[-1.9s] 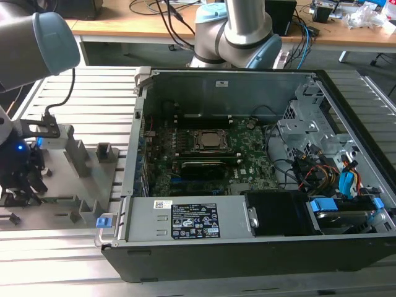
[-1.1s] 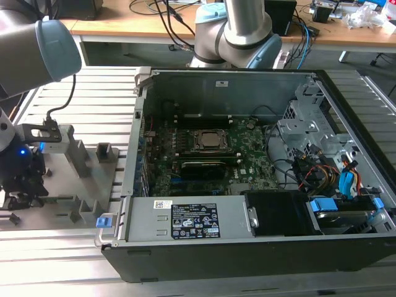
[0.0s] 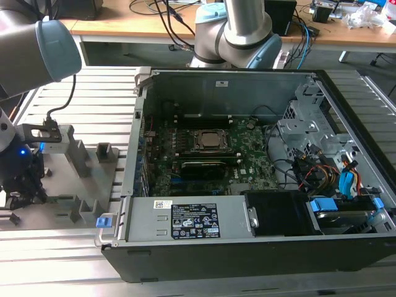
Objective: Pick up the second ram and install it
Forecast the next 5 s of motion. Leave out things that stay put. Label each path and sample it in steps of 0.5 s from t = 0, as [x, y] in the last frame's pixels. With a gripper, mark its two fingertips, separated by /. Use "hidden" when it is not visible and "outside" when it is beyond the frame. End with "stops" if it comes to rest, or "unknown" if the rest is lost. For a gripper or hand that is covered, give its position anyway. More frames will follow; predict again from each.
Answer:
green RAM stick: [40, 200] [40, 200] [40, 200] [40, 200] [38, 198] [38, 196] [37, 195] [36, 193] [35, 191] [34, 189] [32, 187]
black robot gripper: [41, 202]/[43, 199] [41, 202]/[43, 199] [41, 202]/[43, 199] [41, 201]/[43, 198] [40, 199]/[41, 196] [39, 198]/[40, 195] [38, 196]/[40, 193] [37, 195]/[39, 192] [35, 192]/[37, 189] [34, 190]/[36, 187] [33, 188]/[35, 185]

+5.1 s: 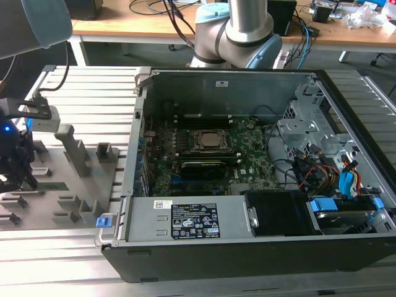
green RAM stick: [32, 186] [31, 183] [29, 181] [27, 178] [25, 175] [23, 173] [21, 170] [18, 166] [15, 161] [12, 156] [9, 151]
black robot gripper: [33, 187]/[35, 184] [31, 185]/[33, 182] [29, 182]/[31, 179] [27, 179]/[29, 176] [25, 176]/[27, 173] [23, 174]/[25, 171] [21, 171]/[23, 168] [17, 166]/[19, 163] [14, 161]/[16, 158] [11, 157]/[12, 154] [8, 152]/[10, 149]

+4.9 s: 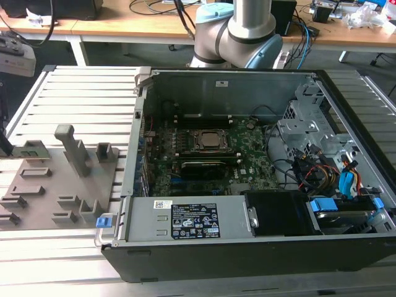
green RAM stick: [9, 153] [8, 146] [9, 135] [12, 120] [9, 110] [6, 104] [9, 104] [24, 104] [39, 104] [56, 104] [78, 104]
black robot gripper: [8, 153]/[10, 150] [7, 146]/[8, 143] [8, 136]/[10, 133] [13, 121]/[15, 118] [10, 112]/[12, 109] [7, 105]/[9, 102] [10, 105]/[12, 102] [24, 105]/[26, 102] [40, 105]/[42, 102] [58, 105]/[59, 102] [79, 105]/[80, 102]

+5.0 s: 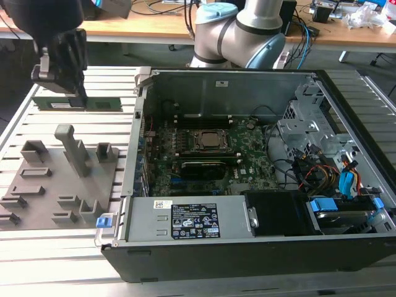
green RAM stick: [78, 104] [97, 104] [113, 104] [127, 104] [149, 104] [165, 104] [180, 104] [196, 104] [209, 104] [218, 106] [224, 105]
black robot gripper: [79, 105]/[80, 102] [97, 105]/[99, 102] [113, 105]/[115, 102] [128, 105]/[129, 102] [150, 105]/[151, 102] [167, 105]/[167, 102] [183, 105]/[183, 102] [198, 105]/[198, 102] [211, 106]/[211, 103] [220, 107]/[220, 104] [226, 106]/[226, 103]

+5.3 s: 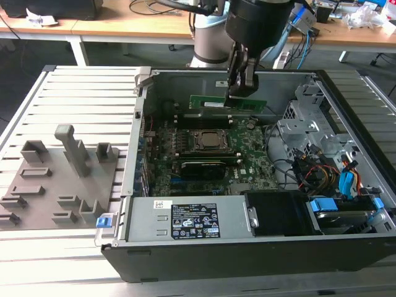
green RAM stick: [228, 104] [232, 106] [236, 107] [237, 107] [237, 108] [237, 108] [236, 112] [235, 115] [234, 116] stops
black robot gripper: [230, 106]/[230, 103] [235, 107]/[235, 104] [239, 109]/[239, 105] [240, 109]/[240, 106] [240, 110]/[240, 106] [239, 110]/[239, 107] [238, 114]/[238, 111] [237, 116]/[237, 113] [237, 117]/[237, 114] stops

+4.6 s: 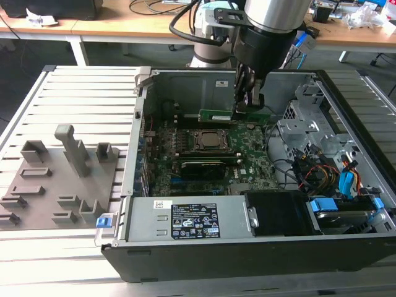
green RAM stick: [234, 118] [233, 118] [233, 119] [232, 119] [231, 119] [229, 119] [226, 120] [225, 122] [224, 123] [224, 125] [223, 127]
black robot gripper: [237, 119]/[237, 116] [236, 119]/[236, 116] [236, 120]/[236, 117] [235, 120]/[235, 117] [233, 121]/[233, 118] [231, 121]/[231, 118] [229, 122]/[229, 118] [228, 123]/[228, 120] [227, 124]/[227, 121] [227, 126]/[227, 123] [226, 128]/[226, 125]

